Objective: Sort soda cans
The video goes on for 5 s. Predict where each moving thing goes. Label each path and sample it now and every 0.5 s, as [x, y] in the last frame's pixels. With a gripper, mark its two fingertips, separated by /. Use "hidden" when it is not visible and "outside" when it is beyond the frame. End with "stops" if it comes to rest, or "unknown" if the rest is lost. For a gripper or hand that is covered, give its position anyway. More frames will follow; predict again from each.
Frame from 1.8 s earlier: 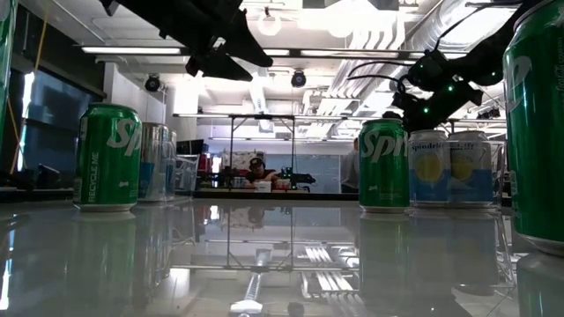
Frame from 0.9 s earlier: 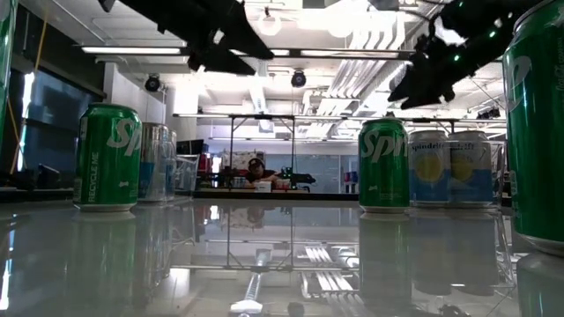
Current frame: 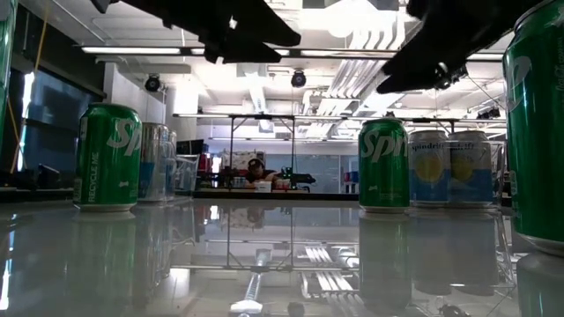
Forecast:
green Sprite can: [384, 166] [384, 166] [384, 166] [425, 94] [458, 37] hidden hidden hidden hidden hidden hidden
robot's left gripper: [281, 58]/[298, 43] [280, 58]/[297, 45] [281, 59]/[298, 45] [281, 59]/[297, 45] [279, 61]/[295, 46] [280, 57]/[296, 41] [280, 56]/[297, 39] [282, 51]/[299, 33] [282, 52]/[299, 34] [282, 52]/[299, 33] [311, 30]/outside
robot's right gripper: [382, 71]/[377, 90] [369, 88]/[367, 105] [368, 138]/[367, 148] [360, 114]/[360, 125] outside/[454, 13] outside outside outside outside outside/[513, 40] outside/[500, 44]

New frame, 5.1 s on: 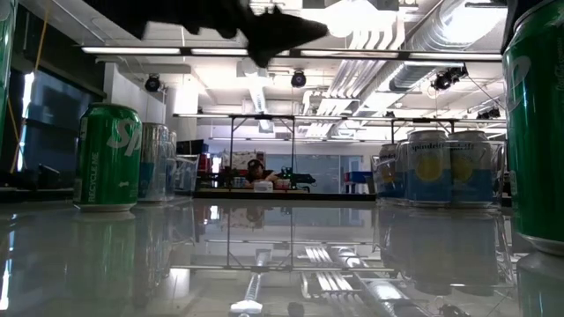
green Sprite can: [545, 129] [547, 129] [547, 129] [533, 131] [538, 130] [530, 131] [519, 138] [514, 140] [507, 121] [486, 51] hidden
robot's left gripper: [328, 30]/outside [440, 75]/[422, 27] [549, 49]/outside [517, 86]/[485, 4] [442, 87]/[402, 15] [481, 86]/[452, 38] [437, 146]/[403, 92] [362, 156]/[327, 122] [336, 64]/[306, 14] [327, 64]/[313, 17] [331, 57]/[318, 9]
robot's right gripper: outside/[504, 49] outside/[531, 48] outside/[557, 94] outside/[535, 102] outside/[520, 35] outside/[516, 65] outside/[521, 71] [532, 48]/[471, 73] [527, 124]/[467, 136] outside/[481, 21] outside

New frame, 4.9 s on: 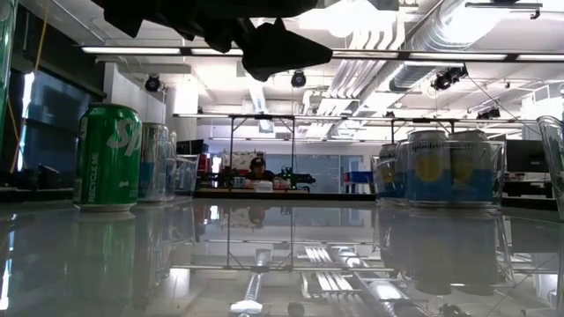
robot's left gripper: [330, 57]/[317, 10] [331, 56]/[318, 8] [335, 46]/outside [336, 45]/outside [336, 46]/outside [336, 46]/outside [336, 46]/outside [335, 46]/outside [335, 46]/outside [279, 59]/[266, 23] outside

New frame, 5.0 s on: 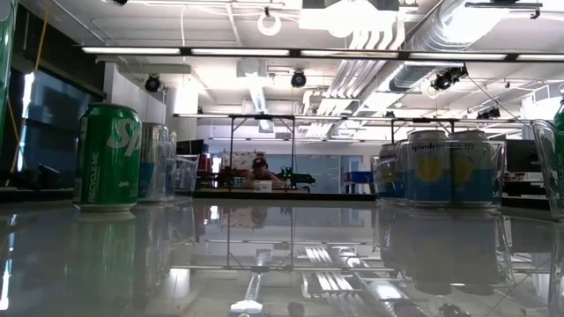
green Sprite can: [4, 79] [4, 79] [3, 77] [3, 75] [14, 92] [19, 119] [29, 124] [36, 128] [29, 128] [23, 124] [17, 118]
robot's left gripper: outside outside outside outside outside [17, 13]/outside [61, 29]/outside outside outside outside outside

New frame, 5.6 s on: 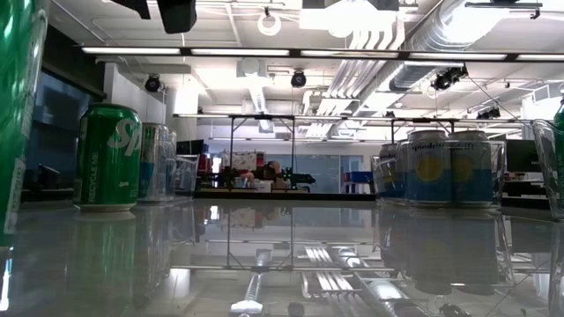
green Sprite can: [11, 110] [18, 118] [25, 125] hidden hidden hidden hidden hidden hidden hidden hidden

